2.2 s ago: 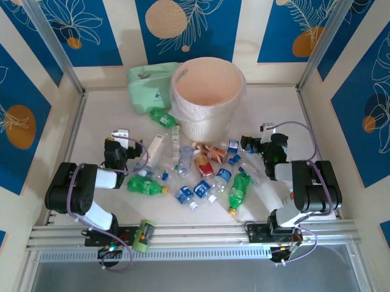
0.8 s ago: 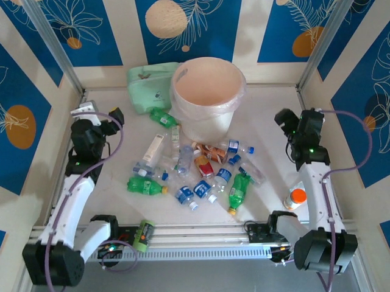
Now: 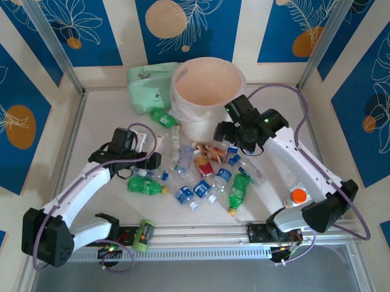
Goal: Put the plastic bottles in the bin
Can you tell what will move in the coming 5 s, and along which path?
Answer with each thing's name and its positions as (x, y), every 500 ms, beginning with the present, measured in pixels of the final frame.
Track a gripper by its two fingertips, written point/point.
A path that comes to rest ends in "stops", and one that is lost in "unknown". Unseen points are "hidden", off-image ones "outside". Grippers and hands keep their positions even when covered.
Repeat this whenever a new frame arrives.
clear bottle with beige label: (152, 154) (152, 154) (151, 154) (163, 139) (180, 120) (188, 123) (195, 105) (210, 75) (206, 84) (198, 100) (203, 99)
robot's left gripper: (138, 155)/(158, 159) (141, 158)/(158, 162) (146, 158)/(157, 161) (150, 131)/(161, 135) (173, 126)/(182, 135) (177, 128)/(185, 139) (166, 115)/(185, 132) (147, 105)/(171, 109) (139, 115)/(159, 110) (134, 127)/(150, 117) (146, 131)/(159, 118)
robot's right gripper: (221, 137)/(242, 143) (217, 137)/(238, 142) (215, 133)/(235, 140) (203, 126)/(220, 134) (192, 105)/(206, 113) (197, 108)/(208, 114) (207, 92)/(214, 99) (231, 60)/(236, 70) (224, 62)/(231, 76) (223, 61)/(232, 76) (221, 97)/(235, 104)

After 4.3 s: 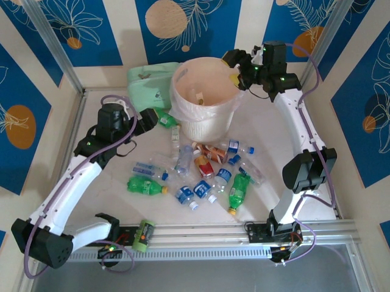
clear bottle with beige label: (196, 100) (201, 99) (206, 99) stops
green bottle with yellow cap: (164, 119) (164, 119) (164, 119) (164, 119) (163, 120) (163, 120) (161, 122) (156, 127) (151, 124) (154, 110) (168, 101)
green bottle with yellow cap: (146, 186) (146, 186) (146, 186) (146, 186) (146, 186) (146, 186) (144, 189) (139, 197) (135, 204) (132, 207) (132, 207)
slim clear bottle with white label: (175, 142) (175, 142) (175, 142) (175, 142) (175, 142) (175, 142) (175, 145) (174, 152) (174, 156) stops
blue-label bottle with white cap: (182, 193) (182, 193) (182, 193) (182, 193) (182, 193) (182, 193) (181, 194) (179, 198) stops
robot's left gripper: (135, 123)/(153, 114) (141, 132)/(156, 120) (150, 128)/(162, 114) (153, 125)/(164, 111) (154, 127)/(163, 117) (147, 132)/(159, 118) (152, 127)/(163, 114) (152, 133)/(160, 125) (145, 127)/(152, 118) (154, 108)/(158, 98) (175, 97)/(175, 90)
robot's right gripper: (223, 60)/(231, 76) (219, 74)/(232, 85) (220, 116)/(235, 123) (215, 127)/(230, 132) (215, 129)/(231, 133) (215, 129)/(231, 133) (214, 129)/(230, 133) (214, 130)/(231, 134) (208, 132)/(224, 135) (183, 127)/(198, 128) (174, 115)/(190, 117)

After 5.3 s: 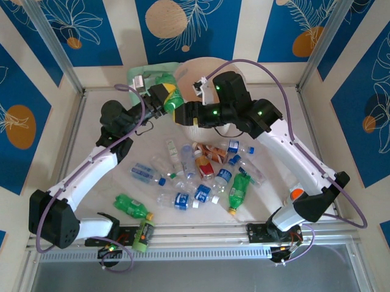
green bottle with yellow cap: (171, 96) (172, 97) (172, 95) (200, 66) hidden hidden hidden hidden hidden hidden hidden
green bottle with yellow cap: (132, 207) (132, 207) (132, 207) (132, 207) (132, 207) (132, 207) (133, 206) (136, 203) (138, 200) (137, 190) (152, 162)
robot's left gripper: (176, 94)/(174, 87) (177, 96)/(176, 89) (177, 100)/(176, 88) (134, 122)/(147, 107) (112, 170)/(130, 153) (112, 198)/(129, 179) (119, 205)/(133, 188) (124, 205)/(135, 190) (127, 201)/(137, 188) (123, 186)/(133, 173) (124, 182)/(132, 171)
robot's right gripper: (174, 118)/(186, 119) (175, 119)/(182, 119) (177, 117)/(182, 117) (200, 87)/(205, 89) (207, 82)/(218, 87) (203, 86)/(218, 92) (212, 98)/(228, 104) (214, 103)/(229, 109) (214, 108)/(228, 114) (199, 124)/(214, 126) (191, 130)/(205, 132)

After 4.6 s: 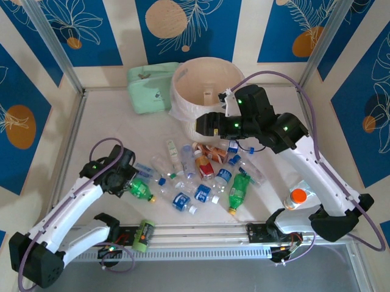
green bottle with yellow cap: (137, 188) (155, 155) (173, 122) (187, 97) (193, 88) (195, 83) (197, 73) hidden hidden hidden hidden
robot's left gripper: (123, 187)/(132, 175) (124, 176)/(133, 165) (152, 115)/(159, 105) (173, 94)/(175, 85) (180, 89)/(180, 80) (182, 89)/(180, 76) (150, 102)/(162, 89) (141, 124)/(155, 112) (143, 128)/(156, 116) (146, 132)/(158, 121) (149, 135)/(160, 125)
robot's right gripper: (197, 126)/(212, 128) (189, 131)/(203, 132) (186, 128)/(200, 130) (204, 112)/(217, 116) (209, 105)/(215, 108) (212, 102)/(215, 103) (213, 84)/(217, 86) (210, 81)/(218, 87) (220, 83)/(232, 91) (232, 138)/(250, 145) (236, 181)/(253, 188)

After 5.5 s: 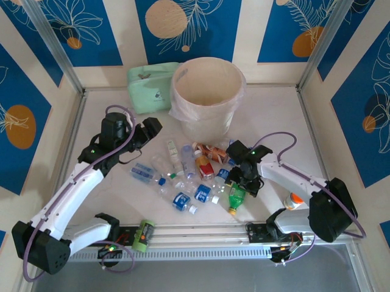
green bottle with yellow cap: (238, 192) (237, 192) (237, 186) (232, 154) (222, 104) (217, 87) (215, 86) (211, 78) (206, 68) (204, 70) (207, 96)
robot's left gripper: (149, 134)/(160, 124) (152, 134)/(161, 125) (153, 134)/(162, 125) (154, 119)/(163, 111) (189, 104)/(189, 100) (197, 106)/(196, 103) (202, 109)/(201, 108) (195, 106)/(197, 106) (189, 80)/(192, 80) (191, 87)/(195, 86) (187, 86)/(199, 84)
robot's right gripper: (233, 185)/(249, 192) (232, 188)/(247, 194) (233, 189)/(245, 193) (228, 149)/(239, 154) (219, 93)/(224, 100) (216, 80)/(219, 88) (213, 80)/(216, 88) (235, 80)/(244, 97) (256, 121)/(269, 139) (258, 136)/(271, 154) (257, 138)/(270, 156)

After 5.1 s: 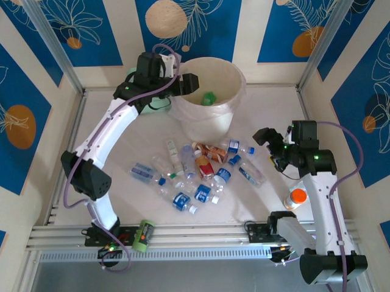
robot's left gripper: (185, 85)/(198, 83) (162, 107)/(178, 105) (162, 127)/(175, 122) (163, 142)/(175, 136) (164, 141)/(176, 135) (166, 139)/(176, 133) (166, 139)/(176, 133) (166, 138)/(177, 132) (167, 138)/(177, 132) (167, 134)/(177, 128) (171, 125)/(183, 120)
robot's right gripper: (257, 139)/(270, 157) (253, 147)/(268, 164) (249, 154)/(266, 169) (244, 157)/(262, 169) (240, 162)/(260, 172) (238, 166)/(259, 176) (239, 165)/(260, 171) (243, 171)/(261, 178) (244, 175)/(259, 180) (247, 171)/(258, 175) (244, 138)/(255, 145)

